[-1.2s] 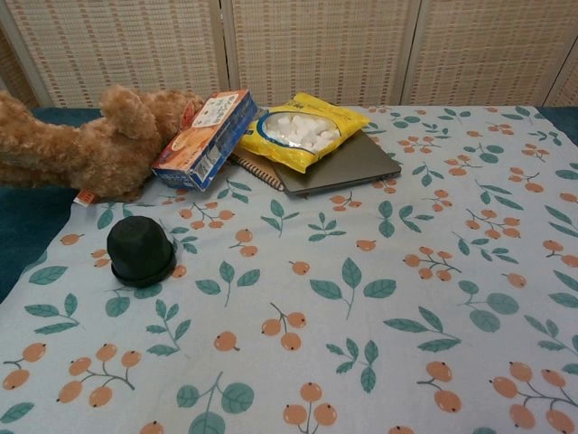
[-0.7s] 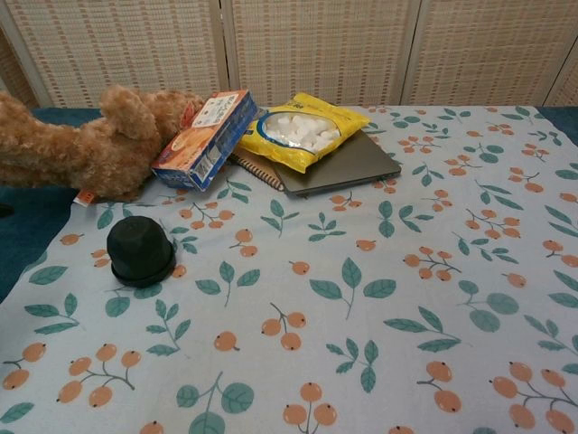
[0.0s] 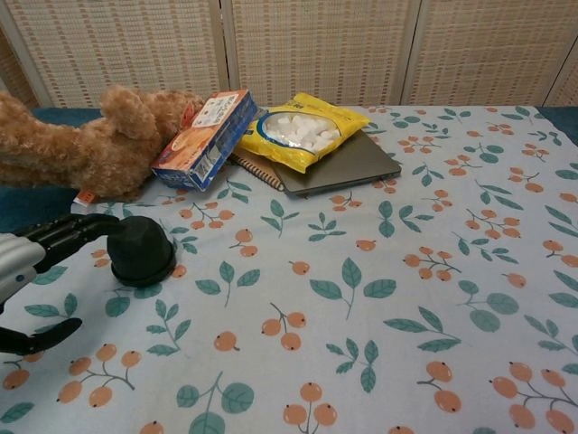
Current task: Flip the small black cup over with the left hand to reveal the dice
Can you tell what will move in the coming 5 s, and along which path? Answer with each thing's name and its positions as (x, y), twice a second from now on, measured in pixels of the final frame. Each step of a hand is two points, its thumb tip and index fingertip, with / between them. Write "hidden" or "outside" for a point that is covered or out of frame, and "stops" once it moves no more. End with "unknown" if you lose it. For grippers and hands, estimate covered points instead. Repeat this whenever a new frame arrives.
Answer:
small black cup: (140, 248) (140, 248) (140, 248) (140, 246) (141, 241) (141, 232) (144, 217) (152, 182) (120, 151) (104, 166) (121, 221)
round black dice tray: (144, 262) (144, 262) (144, 262) (144, 261) (144, 255) (145, 247) (152, 231) (162, 183) (135, 150) (117, 171) (127, 235)
left robot hand: (79, 322)/(123, 227) (93, 303)/(132, 216) (109, 297)/(146, 214) (122, 297)/(156, 215) (128, 289)/(160, 208) (131, 275)/(158, 198) (140, 257)/(155, 180) (144, 192)/(161, 176) (112, 158)/(118, 146) (95, 188)/(105, 144) (110, 259)/(140, 184)

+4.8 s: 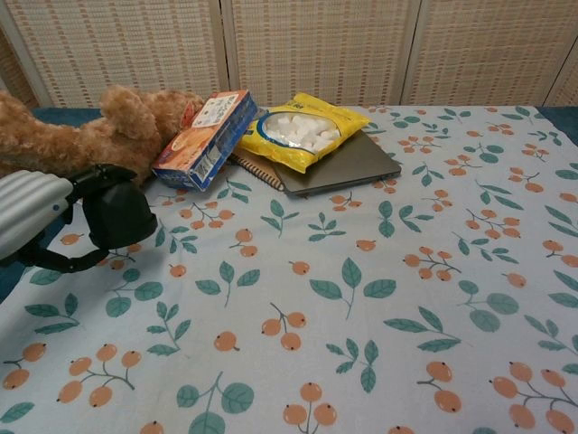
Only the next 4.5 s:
small black cup: (117, 214) (127, 231) (131, 249) (129, 256) (129, 256) (129, 254) (127, 242) (115, 202) (64, 241) (65, 251)
round black dice tray: (124, 228) (132, 245) (134, 263) (134, 270) (134, 270) (135, 269) (137, 265) stops
left robot hand: (106, 252)/(135, 175) (117, 269)/(147, 196) (112, 295)/(153, 212) (117, 296)/(158, 212) (114, 285)/(160, 203) (111, 278)/(153, 223) (113, 263)/(148, 213) (100, 224)/(132, 169) (45, 262)/(86, 213) (40, 264)/(98, 186)

